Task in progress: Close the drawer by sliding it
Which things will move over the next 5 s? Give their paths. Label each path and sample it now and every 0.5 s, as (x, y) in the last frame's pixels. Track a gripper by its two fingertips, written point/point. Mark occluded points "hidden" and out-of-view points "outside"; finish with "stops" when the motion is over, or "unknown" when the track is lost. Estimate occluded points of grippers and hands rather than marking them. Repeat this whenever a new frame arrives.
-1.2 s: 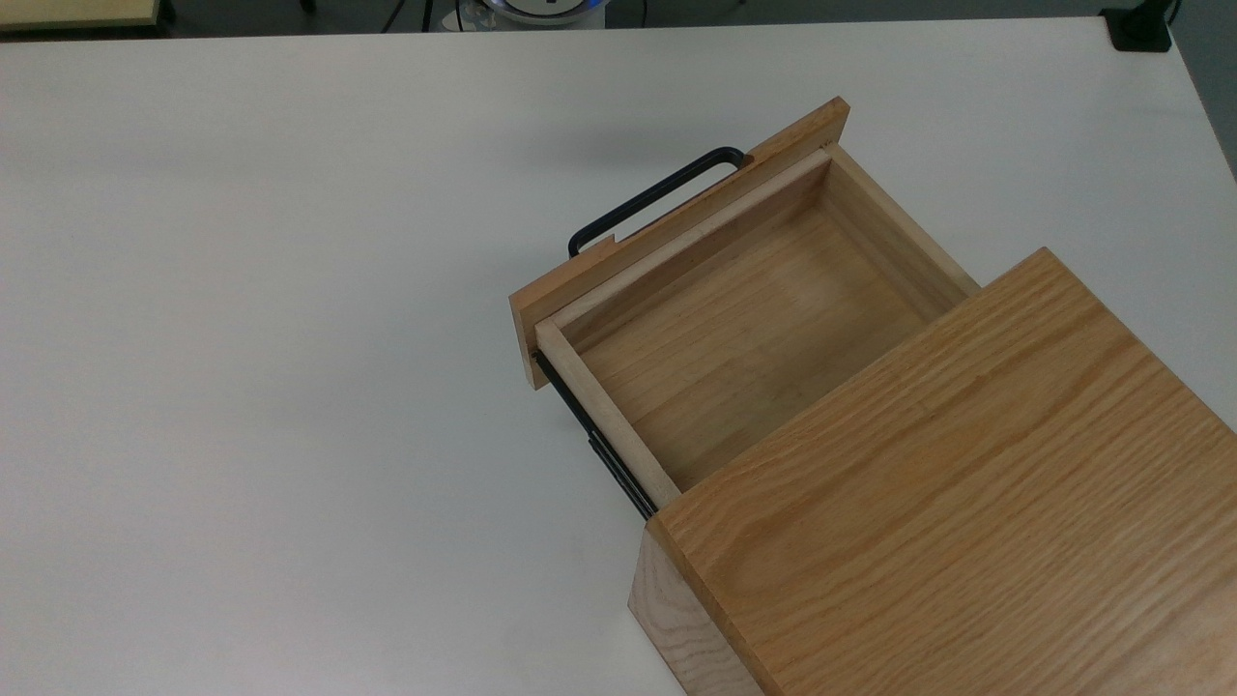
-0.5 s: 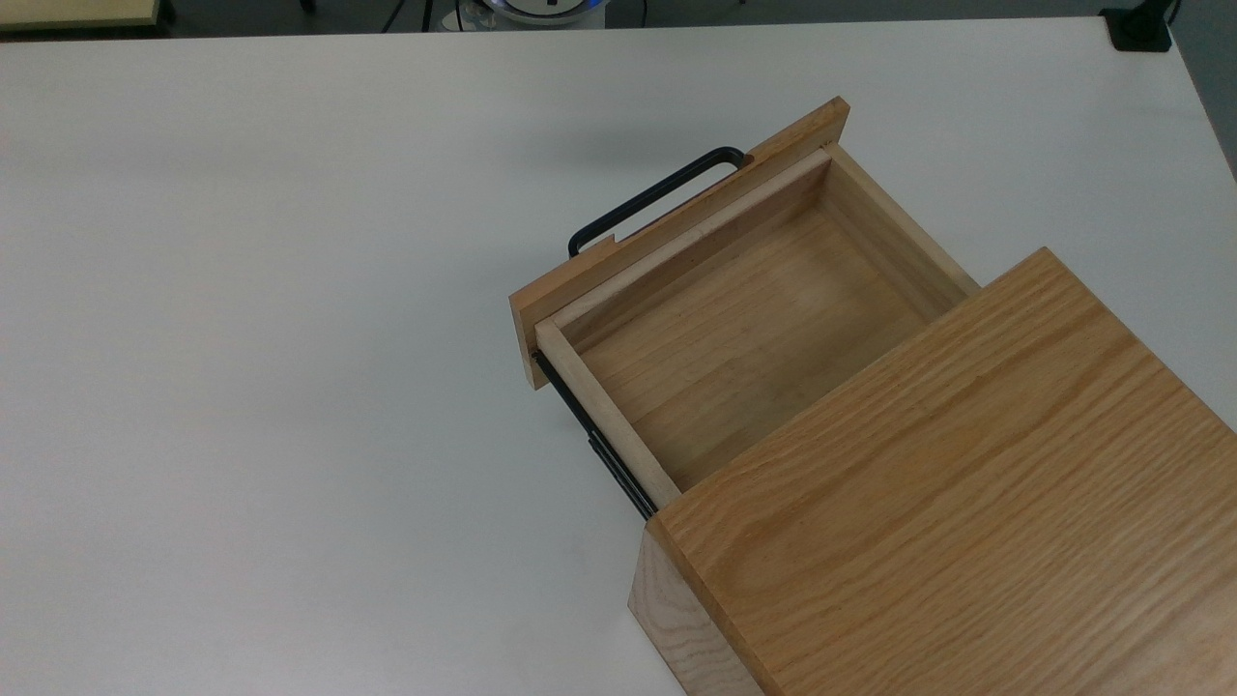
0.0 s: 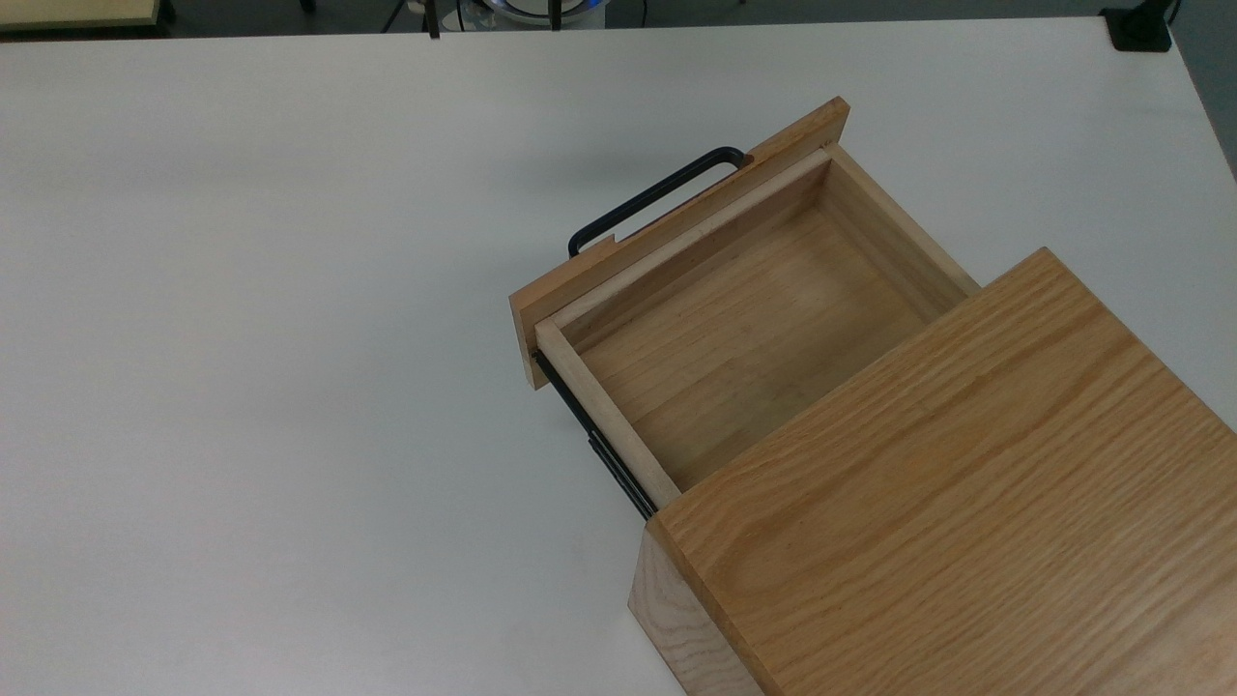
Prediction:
wooden drawer with black handle: (740, 315) (740, 315) (746, 322) (779, 358) (839, 425) (881, 473) (896, 489) (906, 501) stops
gripper: (444, 34)/(555, 29) (520, 124)/(571, 121) (616, 197)/(617, 197) (651, 250)/(652, 250) (703, 314)/(703, 314) (739, 362)/(739, 362) (781, 375)/(781, 375) (797, 377)/(798, 378) (676, 260)/(683, 264) (554, 34)/(634, 72) outside

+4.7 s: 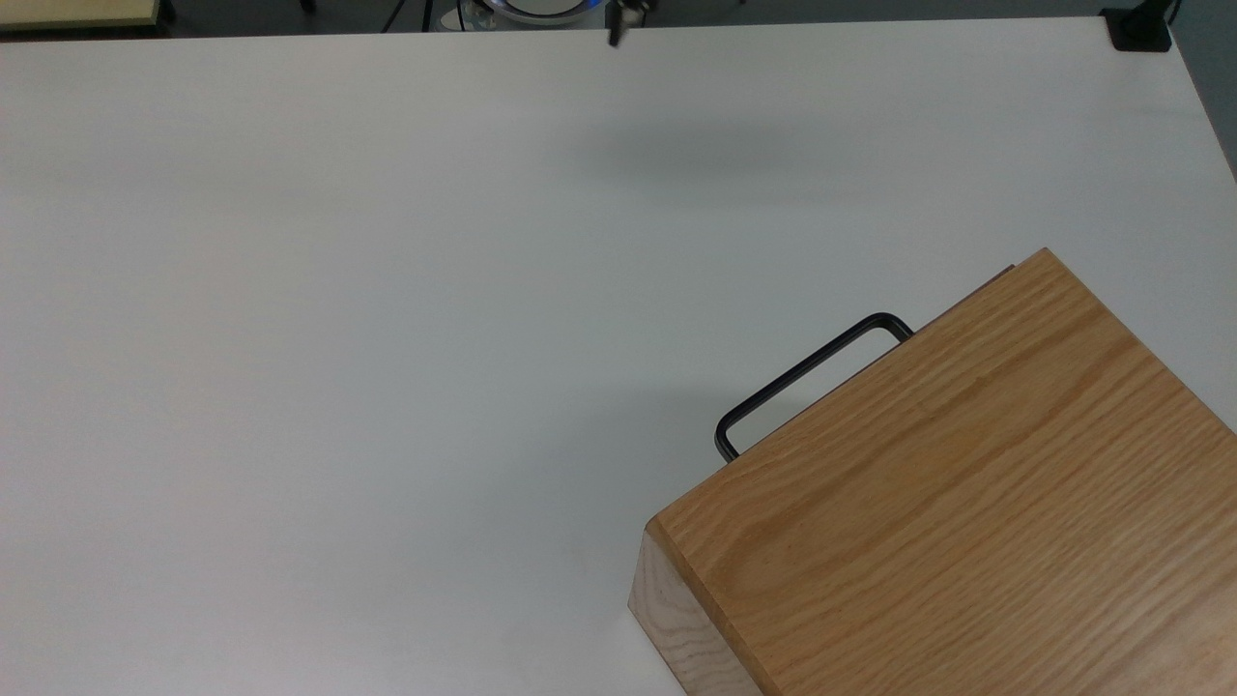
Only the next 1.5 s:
gripper: outside/(612, 38) outside outside outside/(533, 1)

